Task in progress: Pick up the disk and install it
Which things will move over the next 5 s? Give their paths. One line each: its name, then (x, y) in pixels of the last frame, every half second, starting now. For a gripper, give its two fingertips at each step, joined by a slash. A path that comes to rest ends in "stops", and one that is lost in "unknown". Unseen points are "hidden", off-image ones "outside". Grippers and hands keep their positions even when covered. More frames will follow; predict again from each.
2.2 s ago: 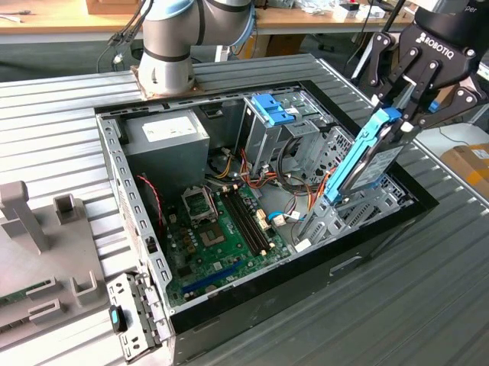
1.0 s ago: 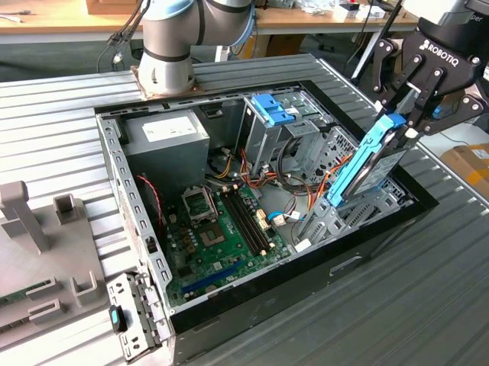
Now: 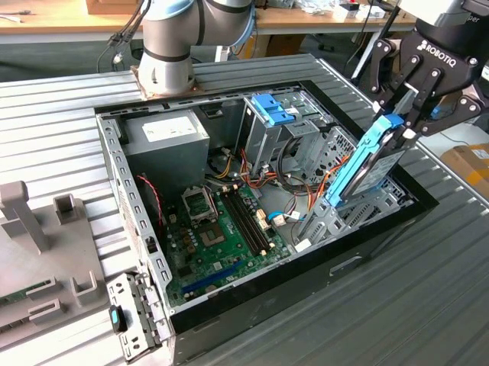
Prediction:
hard disk in blue caddy: (384, 156) (382, 157) (379, 162) (375, 168) (370, 174) (365, 181) (360, 189) (345, 207) (338, 214) stops
gripper: (376, 129)/(392, 143) (374, 130)/(390, 144) (371, 135)/(386, 149) (367, 141)/(382, 154) (362, 149)/(377, 163) (359, 158)/(373, 171) (357, 162)/(370, 175) stops

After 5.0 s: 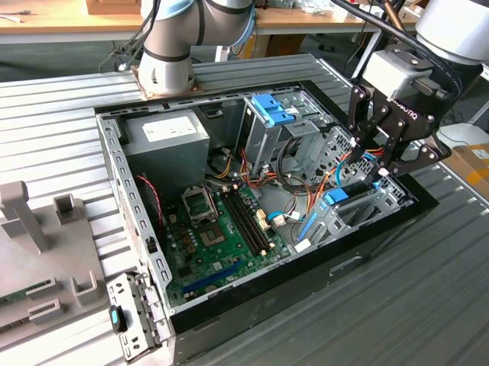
gripper: (355, 161)/(372, 178) (355, 161)/(372, 177) (359, 158)/(376, 174) (359, 158)/(376, 174) (359, 158)/(377, 174) (361, 157)/(378, 174) (365, 155)/(382, 171) (371, 153)/(389, 168) (372, 152)/(391, 167) (373, 151)/(392, 165) (374, 148)/(394, 161)

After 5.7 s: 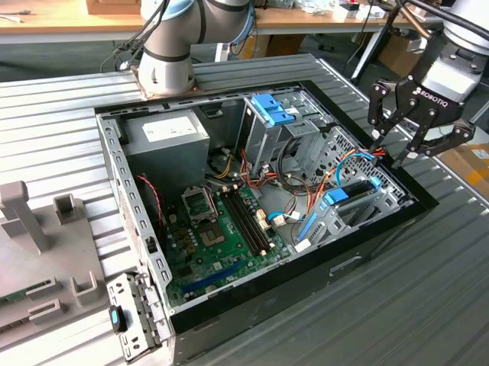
gripper: (375, 148)/(396, 159) (375, 148)/(397, 158) (375, 148)/(397, 157) (375, 149)/(397, 155) (375, 149)/(397, 154) (375, 149)/(395, 151) (375, 150)/(394, 150) (375, 149)/(394, 149) (385, 145)/(403, 144) (386, 143)/(404, 143) (387, 141)/(405, 141)

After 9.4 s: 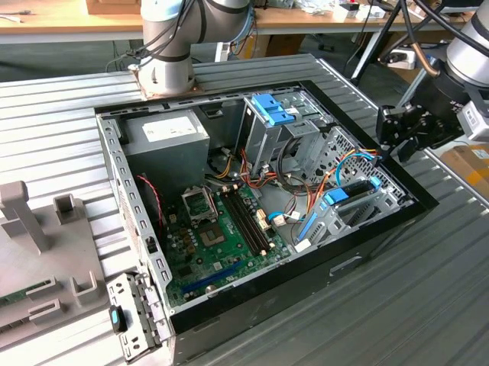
gripper: (381, 151)/(400, 152) (379, 150)/(399, 151) (381, 150)/(395, 151) (382, 150)/(393, 151) (383, 151)/(394, 151) (383, 151)/(394, 151) (385, 151)/(392, 151) stops

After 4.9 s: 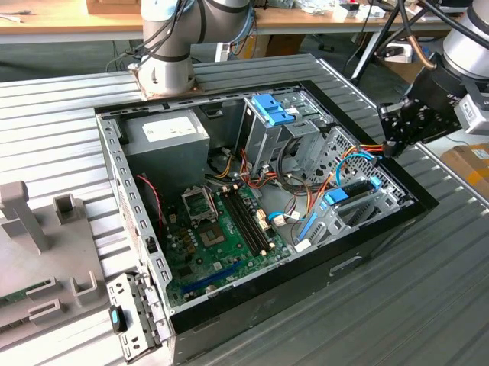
gripper: (388, 148)/(392, 148) (387, 148)/(391, 148) (388, 148)/(391, 148) (386, 150)/(390, 150) (388, 151)/(392, 152) (389, 152)/(393, 153) (390, 153)/(394, 154) (391, 154)/(395, 155) stops

